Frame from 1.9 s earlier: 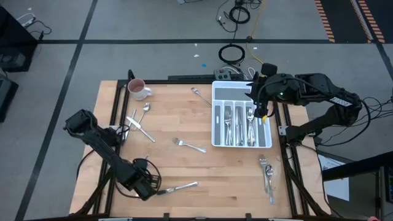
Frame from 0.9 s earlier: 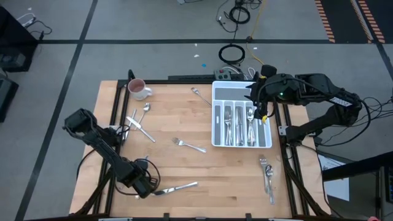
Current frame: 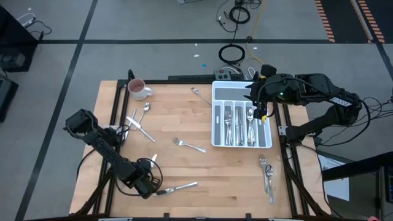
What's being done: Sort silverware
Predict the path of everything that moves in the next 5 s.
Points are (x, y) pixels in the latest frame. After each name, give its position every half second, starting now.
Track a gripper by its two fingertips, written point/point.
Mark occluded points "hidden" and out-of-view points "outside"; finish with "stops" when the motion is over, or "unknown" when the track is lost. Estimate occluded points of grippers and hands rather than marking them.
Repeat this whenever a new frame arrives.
silver table knife: (148, 175) (148, 175) (148, 174) (149, 174) (151, 174) (153, 173) (155, 172) stops
robot's left gripper: (144, 183)/(144, 183) (145, 182)/(146, 183) (142, 183)/(149, 186) (143, 183)/(149, 186) (145, 182)/(147, 182) (151, 180)/(151, 180) (157, 174)/(157, 174) (155, 164)/(156, 165) (153, 160)/(154, 160) (141, 169)/(141, 169) (137, 171)/(140, 171)
robot's right gripper: (245, 95)/(246, 88) (245, 97)/(246, 90) (244, 99)/(245, 92) (245, 99)/(246, 92) (245, 100)/(246, 93) (245, 100)/(246, 93) (228, 118)/(227, 111) (198, 146)/(194, 139) (178, 155)/(175, 148) (194, 139)/(194, 137) (210, 133)/(210, 132)

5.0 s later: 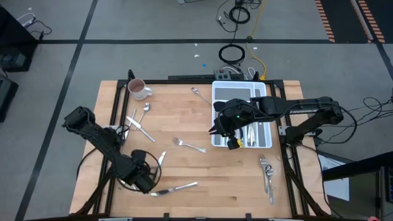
silver spoon: (130, 178) hidden hidden hidden hidden hidden hidden (133, 179) hidden (208, 130) (233, 122)
robot's left gripper: (137, 171)/(140, 171) (130, 174)/(130, 177) (126, 179)/(125, 182) (131, 178)/(127, 184) (133, 176)/(128, 182) (132, 177)/(127, 182) (132, 178)/(131, 179) (139, 181)/(139, 182) (167, 158)/(167, 158) (206, 117)/(206, 118) (237, 118)/(237, 118)
robot's right gripper: (210, 133)/(210, 132) (211, 134)/(211, 132) (211, 137)/(211, 135) (211, 139)/(211, 137) (211, 139)/(211, 137) (212, 138)/(212, 136) (212, 138)/(212, 136) (212, 138)/(212, 136) (237, 118)/(237, 116) (262, 115)/(262, 114) (272, 112)/(272, 110)

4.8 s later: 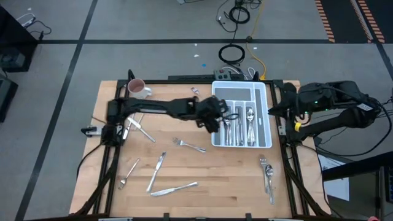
silver spoon: (229, 121) (240, 123) (247, 124) (247, 123) (249, 125) stops
robot's left gripper: (223, 114)/(222, 114) (244, 122)/(243, 122) (250, 127)/(250, 127) (248, 122)/(247, 122) (250, 131)/(250, 131) (252, 133)/(252, 133) (253, 135)/(252, 135) (253, 135)/(252, 135) (254, 132)/(252, 132) (251, 123)/(249, 124) (236, 119)/(236, 122)
robot's right gripper: (268, 114)/(268, 112) (274, 109)/(274, 107) (273, 109)/(273, 107) (272, 103)/(273, 102) (270, 113)/(274, 111) (254, 118)/(257, 116) (251, 118)/(255, 116) (252, 117)/(252, 117) (250, 114)/(251, 114) (256, 111)/(256, 111) (260, 110)/(260, 110)

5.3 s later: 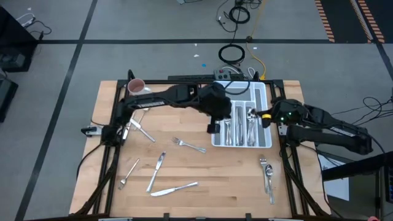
robot's left gripper: (230, 117)/(230, 117) (221, 115)/(221, 116) (215, 102)/(215, 103) (212, 103)/(212, 103) (209, 101)/(209, 101) (209, 100)/(209, 101) (210, 100)/(210, 100) (210, 100)/(210, 100) (209, 100)/(209, 100) (211, 97)/(211, 98) (203, 99)/(203, 99)
robot's right gripper: (257, 113)/(257, 113) (256, 109)/(256, 109) (254, 110)/(254, 110) (256, 109)/(256, 109) (255, 112)/(255, 112) (255, 113)/(255, 113) (257, 109)/(257, 109) (256, 111)/(256, 111) (254, 111)/(256, 110) (251, 106)/(254, 105) (263, 86)/(264, 83)

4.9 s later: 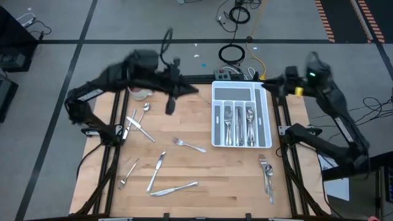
robot's left gripper: (199, 91)/(199, 92) (188, 106)/(188, 107) (180, 112)/(180, 112) (171, 111)/(171, 111) (168, 111)/(168, 111) (168, 108)/(168, 109) (167, 107)/(168, 108) (161, 92)/(161, 92) (162, 94)/(162, 95) (162, 97)/(162, 97) (163, 98)/(163, 99)
robot's right gripper: (260, 84)/(261, 81) (253, 85)/(254, 82) (204, 78)/(206, 75) (193, 84)/(196, 79) (197, 88)/(201, 83) (203, 91)/(205, 88) (205, 87)/(205, 87) (211, 90)/(211, 90) (209, 105)/(209, 105) (197, 100)/(197, 100) (203, 103)/(203, 103)

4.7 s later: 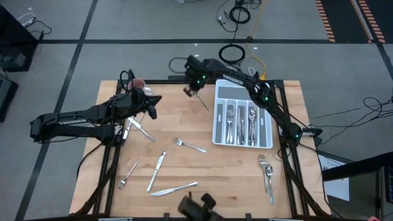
robot's left gripper: (162, 96)/(162, 96) (163, 98)/(163, 98) (163, 98)/(163, 99) (163, 97)/(163, 98) (163, 98)/(163, 98) (173, 93)/(174, 93) (199, 84)/(199, 84) (202, 86)/(202, 86) (198, 89)/(198, 89) (191, 98)/(191, 98) (196, 89)/(196, 89)
robot's right gripper: (193, 89)/(193, 89) (208, 125)/(208, 125) (243, 153)/(243, 153) (269, 150)/(269, 150) (271, 149)/(271, 149) (259, 145)/(259, 145) (250, 120)/(250, 120) (249, 123)/(249, 123) stops

